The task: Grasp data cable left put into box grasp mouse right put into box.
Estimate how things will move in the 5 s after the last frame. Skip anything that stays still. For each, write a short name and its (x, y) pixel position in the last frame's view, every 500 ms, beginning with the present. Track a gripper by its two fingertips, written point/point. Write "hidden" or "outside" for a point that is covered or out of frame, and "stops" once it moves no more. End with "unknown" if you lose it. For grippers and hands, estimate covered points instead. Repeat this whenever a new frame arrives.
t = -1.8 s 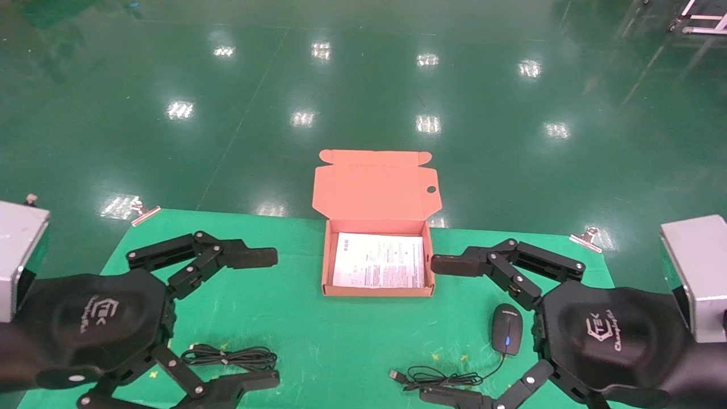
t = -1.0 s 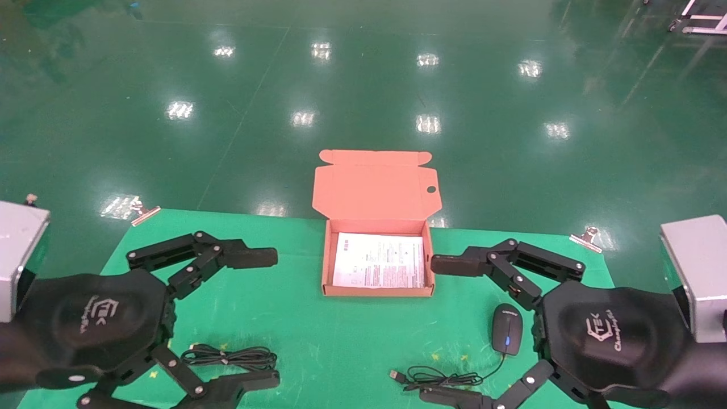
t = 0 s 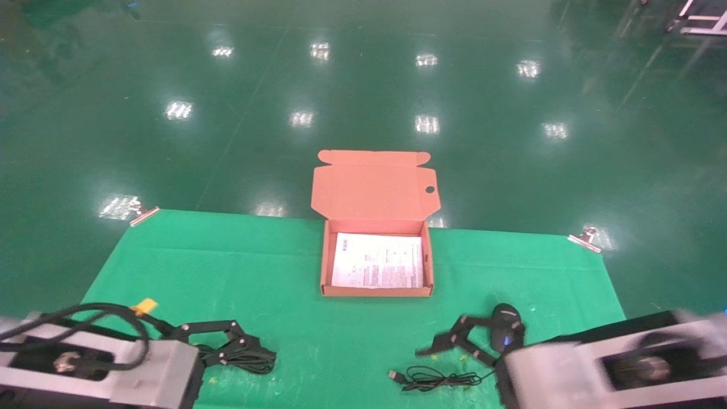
black coiled data cable: (228, 358) (228, 358) (228, 358) (228, 358) (228, 358) (228, 358) (229, 360) (232, 365) (226, 270) (261, 155) (264, 116)
black wired mouse: (507, 329) (507, 329) (507, 329) (507, 329) (507, 329) (507, 329) (507, 329) (507, 329) (508, 298) (394, 183) (414, 172)
robot's left gripper: outside/(272, 366) outside/(236, 356) (211, 392)/(229, 343) (219, 389)/(226, 343) (224, 393)/(226, 349) (225, 391)/(227, 352) (229, 382)/(230, 359) (229, 371)/(230, 363) (226, 285)/(226, 280) (256, 164)/(255, 160) (255, 121)/(254, 116)
robot's right gripper: outside/(431, 379) outside/(495, 401) outside/(494, 378) outside/(476, 369) outside/(462, 368) outside/(462, 371) (469, 405)/(463, 379) (468, 388)/(466, 381) (487, 280)/(487, 276) (432, 134)/(432, 131) (402, 96)/(402, 92)

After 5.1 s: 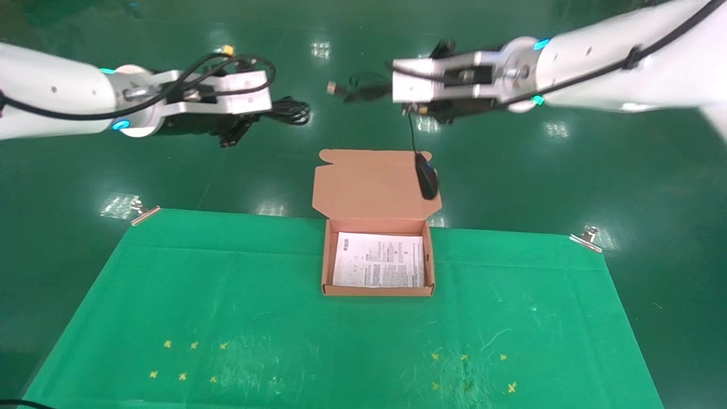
black coiled data cable: (262, 112) (225, 138) (219, 143) (220, 144) (232, 151) (288, 182) (344, 214) (370, 253) (373, 275) stops
black wired mouse: (426, 176) (369, 212) (364, 243) (351, 249) (354, 253) stops
robot's left gripper: (250, 123)/(250, 118) (216, 147)/(215, 142) (208, 150)/(207, 145) (208, 150)/(207, 146) (213, 154)/(212, 149) (267, 181)/(267, 176) (339, 213)/(339, 209) (371, 242)/(371, 238) (374, 248)/(375, 243) (356, 198)/(356, 183) (335, 217)/(330, 186)
robot's right gripper: (402, 103)/(402, 99) (382, 152)/(382, 149) (363, 188)/(363, 185) (379, 220)/(380, 217) (380, 230)/(381, 225) (400, 218)/(403, 204) (444, 212)/(451, 180) (469, 218)/(480, 175) (473, 220)/(485, 175) (488, 198)/(497, 150) (495, 210)/(499, 162)

